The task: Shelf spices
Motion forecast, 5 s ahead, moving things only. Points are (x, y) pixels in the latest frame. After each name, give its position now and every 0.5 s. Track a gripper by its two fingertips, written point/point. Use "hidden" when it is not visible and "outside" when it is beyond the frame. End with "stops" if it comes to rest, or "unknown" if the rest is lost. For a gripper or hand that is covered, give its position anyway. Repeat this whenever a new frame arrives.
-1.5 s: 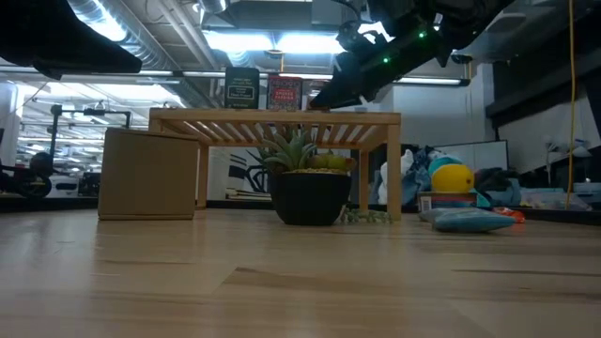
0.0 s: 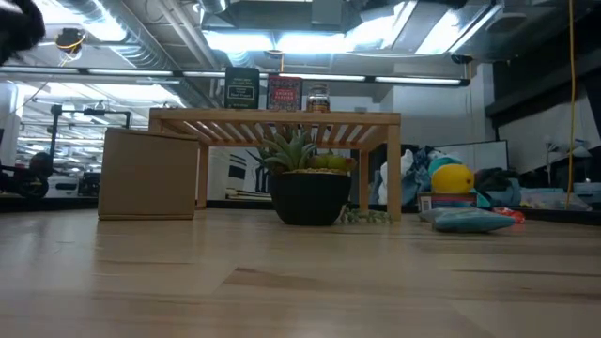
robot's left gripper: outside (112, 46)/(112, 45) (105, 90)/(105, 90) outside outside (135, 45)/(135, 45) (131, 59)/(131, 59) (127, 85)/(127, 85) (136, 118)/(136, 118) (129, 136)/(129, 136) (110, 86)/(110, 86)
robot's right gripper: outside outside/(449, 18) (479, 3)/(451, 40) outside/(456, 16) outside/(468, 11) (529, 9)/(470, 48) (535, 24)/(474, 64) (512, 81)/(467, 106) (501, 103)/(465, 123) (502, 106)/(465, 124) (512, 97)/(474, 118)

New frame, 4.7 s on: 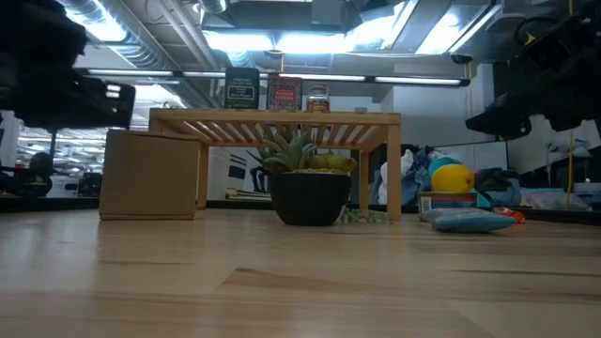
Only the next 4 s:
robot's left gripper: (118, 130)/(118, 130) (110, 62)/(110, 62) (111, 54)/(111, 54) stops
robot's right gripper: (503, 109)/(466, 127) (516, 74)/(476, 100) (520, 47)/(479, 79) stops

